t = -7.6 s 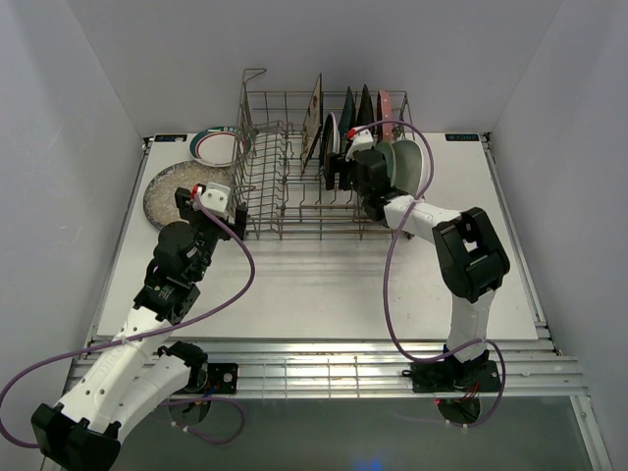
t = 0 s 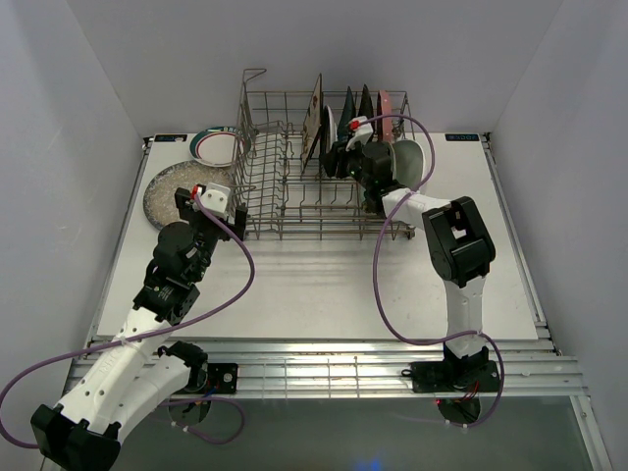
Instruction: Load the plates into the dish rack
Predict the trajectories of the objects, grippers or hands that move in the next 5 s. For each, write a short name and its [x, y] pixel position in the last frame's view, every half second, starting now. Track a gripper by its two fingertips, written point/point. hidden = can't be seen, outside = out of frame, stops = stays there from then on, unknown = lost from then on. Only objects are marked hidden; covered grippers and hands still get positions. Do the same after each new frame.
robot's left gripper: [206, 191]/[243, 203] [206, 191]/[243, 203] [206, 191]/[243, 203] [206, 191]/[244, 203] [206, 191]/[244, 203] [206, 191]/[244, 203] [206, 191]/[244, 203] [202, 189]/[240, 200] [202, 188]/[239, 199] [203, 188]/[240, 199] [168, 172]/[208, 177]
robot's right gripper: [322, 156]/[335, 153] [327, 152]/[338, 151] [329, 153]/[342, 152] [331, 145]/[345, 144] [332, 130]/[346, 130] [335, 121]/[342, 122] [335, 109]/[338, 109] [341, 82]/[341, 82] [343, 97]/[343, 97] [340, 108]/[340, 108] [333, 168]/[334, 168]

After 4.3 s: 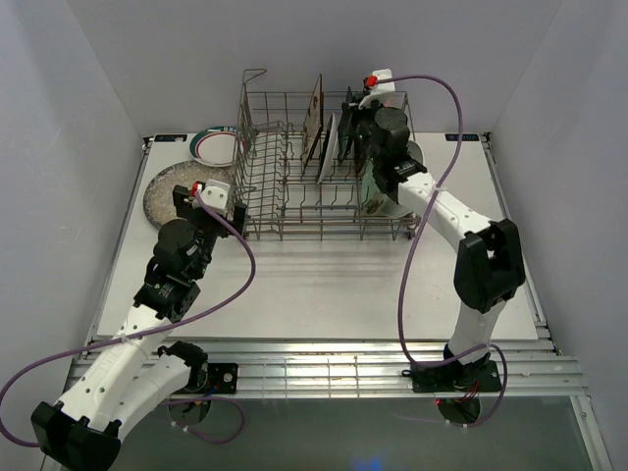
robot's left gripper: [202, 188]/[239, 199] [191, 182]/[230, 190] [147, 158]/[184, 160] [160, 168]/[190, 169] [166, 158]/[192, 156] [165, 153]/[188, 145] [157, 179]/[184, 175] [128, 208]/[158, 202] [143, 229]/[162, 214] [146, 235]/[161, 216] [150, 235]/[160, 213]
robot's right gripper: [344, 104]/[345, 104] [334, 146]/[334, 146] [336, 176]/[344, 173] [341, 187]/[358, 179] [338, 188]/[356, 180] [336, 188]/[353, 180] [333, 189]/[350, 181] [333, 189]/[350, 180] [336, 194]/[353, 184] stops

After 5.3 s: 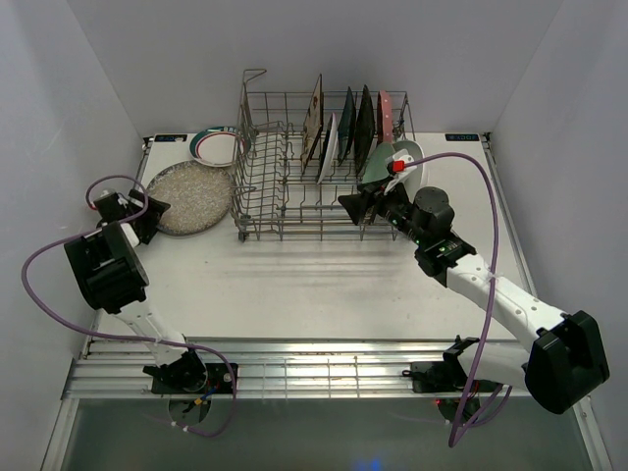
large speckled plate: [188, 197] [190, 195] [190, 196] [185, 202] [179, 208] [175, 220] [176, 228] [187, 235] stops
robot's left gripper: [157, 227]/[168, 205] [161, 224]/[164, 217] [161, 225]/[162, 222] [152, 227]/[154, 224] [143, 228]/[144, 226] [140, 243]/[142, 241] [139, 252]/[140, 250] [151, 258]/[153, 257] stops
robot's right gripper: [339, 196]/[357, 185] [338, 196]/[356, 185] [338, 196]/[355, 185] [333, 201]/[350, 190] [317, 211]/[328, 198] [284, 229]/[291, 218] [259, 262]/[268, 258] [245, 282]/[254, 287] [229, 268]/[236, 279] [219, 267]/[226, 281] [211, 266]/[217, 280]

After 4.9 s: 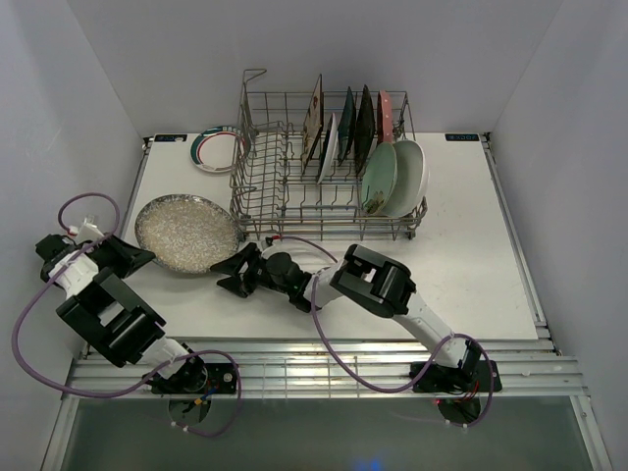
large speckled plate: [187, 234] [188, 235] [186, 237] [185, 239] [186, 246] [187, 254] [187, 260] [184, 272] [182, 273] [177, 273] [181, 261]
robot's left gripper: [152, 255]/[154, 253] [153, 256]/[154, 254] [151, 257]/[152, 255] [150, 261]/[151, 258] [149, 269]/[154, 253] [127, 261]/[144, 251] [104, 250]/[136, 252] [107, 244]/[142, 263] [112, 233]/[143, 258] [114, 235]/[144, 260] [121, 236]/[152, 260]
robot's right gripper: [212, 266]/[218, 280] [209, 262]/[214, 276] [208, 264]/[209, 269] [208, 266]/[209, 269] [211, 270]/[212, 273] [212, 276]/[214, 279] [212, 280]/[214, 282] [211, 294]/[213, 296] [212, 291]/[214, 293] [206, 289]/[209, 290] [210, 267]/[213, 267]

